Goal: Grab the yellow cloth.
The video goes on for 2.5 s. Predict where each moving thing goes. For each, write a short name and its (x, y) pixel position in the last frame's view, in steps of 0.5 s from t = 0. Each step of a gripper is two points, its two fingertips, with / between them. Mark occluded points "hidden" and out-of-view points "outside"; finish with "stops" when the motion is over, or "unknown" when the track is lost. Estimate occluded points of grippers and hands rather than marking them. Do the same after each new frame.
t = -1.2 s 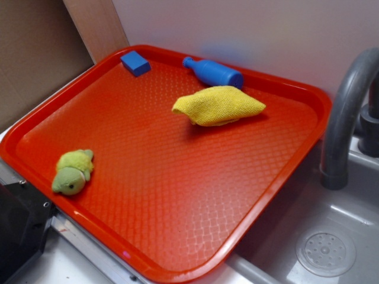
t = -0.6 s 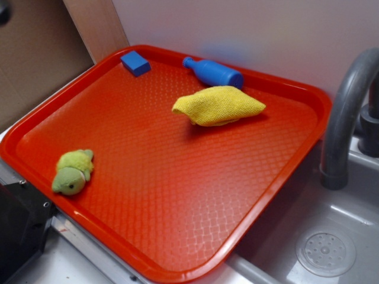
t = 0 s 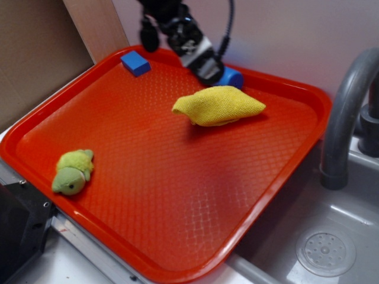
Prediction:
yellow cloth: (219, 106) (219, 106) (219, 106) (215, 100) (210, 90) (205, 80)
robot's right gripper: (199, 31)/(219, 60) (189, 69)/(203, 91) (205, 89)/(217, 112) (209, 89)/(224, 112) (219, 109)/(232, 130) (211, 92)/(218, 102)

